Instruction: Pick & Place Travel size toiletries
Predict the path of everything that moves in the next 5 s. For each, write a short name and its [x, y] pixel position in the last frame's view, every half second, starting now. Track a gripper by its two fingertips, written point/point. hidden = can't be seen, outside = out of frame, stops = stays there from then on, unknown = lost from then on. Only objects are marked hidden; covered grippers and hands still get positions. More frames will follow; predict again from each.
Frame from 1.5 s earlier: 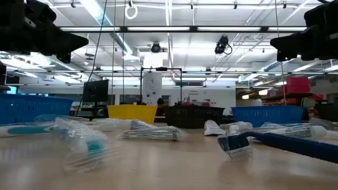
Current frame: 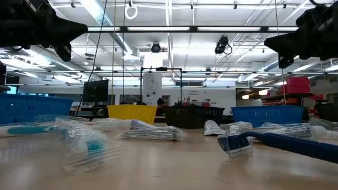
wrapped red toothbrush: [84, 122] [84, 122] [84, 122] [84, 122] [84, 122] [84, 115] [83, 80] [65, 53] [27, 58] hidden hidden
robot's left gripper: [88, 30]/[87, 29] [96, 32]/[94, 27] [119, 38]/[117, 32] [124, 80]/[124, 76] [106, 118]/[107, 117] [102, 132]/[101, 132] [125, 94]/[125, 94] [72, 55]/[72, 55] [30, 80]/[30, 80] [25, 115]/[25, 115] [45, 84]/[44, 81]
robot's right gripper: [265, 44]/[264, 45] [262, 35]/[262, 35] [244, 17]/[243, 18] [214, 49]/[214, 49] [217, 53]/[217, 53] [214, 55]/[215, 56] stops

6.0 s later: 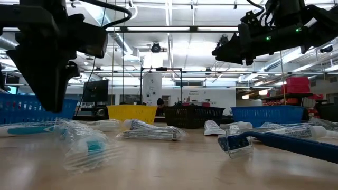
dark blue disposable razor: hidden hidden hidden hidden hidden [110, 43] [125, 74] hidden hidden hidden hidden
robot's left gripper: [58, 112]/[51, 110] [7, 104]/outside outside outside outside [104, 47]/[102, 47] [125, 76]/[124, 76] [127, 104]/[126, 104] [128, 107]/[124, 109] [130, 87]/[128, 89] [124, 35]/[124, 33]
robot's right gripper: [212, 54]/[216, 58] [212, 55]/[216, 59] [212, 55]/[216, 59] [213, 56]/[216, 59] [213, 56]/[216, 59] [213, 55]/[216, 59] [213, 56]/[216, 60] [213, 56]/[216, 60] [213, 58]/[216, 61] [214, 61]/[217, 65] [216, 67]/[218, 72]

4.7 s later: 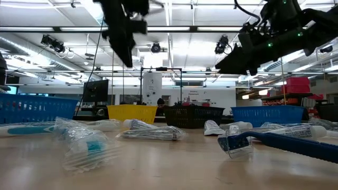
white and blue toothpaste tube: [143, 126] [143, 126] [143, 126] [143, 126] [143, 126] [143, 126] [149, 121] [157, 115] [185, 89] [193, 93] hidden
robot's left gripper: [130, 68]/[129, 67] [120, 21]/[119, 18] [116, 24]/[114, 22] [122, 57]/[120, 56] stops
robot's right gripper: [216, 68]/[219, 72] [216, 66]/[217, 71] [216, 62]/[217, 67] [211, 47]/[211, 55] [163, 46]/[165, 54] [140, 104]/[147, 108] [144, 131]/[151, 130] [154, 125]/[156, 125] [190, 78]/[192, 78] [194, 105]/[196, 104] [197, 98]/[200, 96]

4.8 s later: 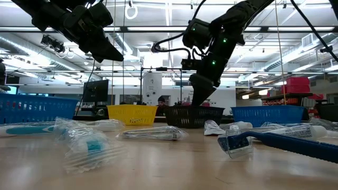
small white tube: [260, 130] [260, 130] [260, 130] [260, 130] [260, 130] [260, 130] [260, 130] [260, 130] [260, 130] [260, 130] [233, 82]
robot's right gripper: [194, 107]/[197, 105] [219, 80]/[223, 84] [295, 99]/[298, 99] [334, 128]/outside outside [330, 115]/[333, 115] [275, 114]/[277, 117] [239, 104]/[242, 112] [249, 121]/[253, 126] [258, 137]/[259, 138] [234, 81]/[235, 83]

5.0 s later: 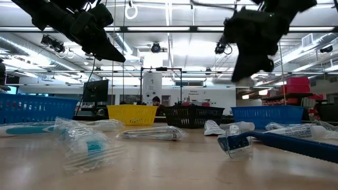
small white tube: [233, 82] [260, 87] hidden hidden hidden hidden hidden hidden hidden hidden hidden
robot's left gripper: [125, 60]/[124, 59] [125, 60]/[125, 59] [125, 60]/[125, 59] [125, 60]/[125, 59] [125, 60]/[125, 59] [128, 56]/[127, 55] [127, 56]/[127, 55] [127, 57]/[127, 55] [127, 56]/[127, 55] [128, 56]/[127, 55] [124, 47]/[121, 43]
robot's right gripper: [234, 81]/[235, 83] [268, 103]/[270, 102] [267, 111]/[273, 109] [226, 79]/[231, 84] [200, 62]/[203, 70] [188, 71]/[193, 83] [180, 49]/[182, 62] [186, 30]/[185, 50] [198, 39]/[193, 52] [213, 73]/[208, 80] [208, 82]/[205, 83]

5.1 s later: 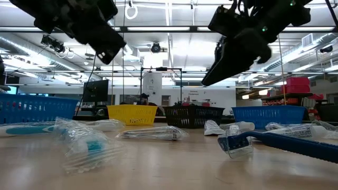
wrapped teal and white toothbrush: [43, 129] [47, 129] [50, 128] [51, 116] [48, 85] [46, 54] hidden hidden hidden hidden hidden
robot's left gripper: [125, 44]/[122, 39] [113, 82]/[110, 75] [89, 129]/[85, 126] [92, 126]/[92, 126] [125, 76]/[125, 76] [88, 47]/[88, 47] [33, 77]/[33, 77] [33, 94]/[32, 94] [59, 71]/[57, 72] [118, 46]/[118, 43] [123, 40]/[119, 36]

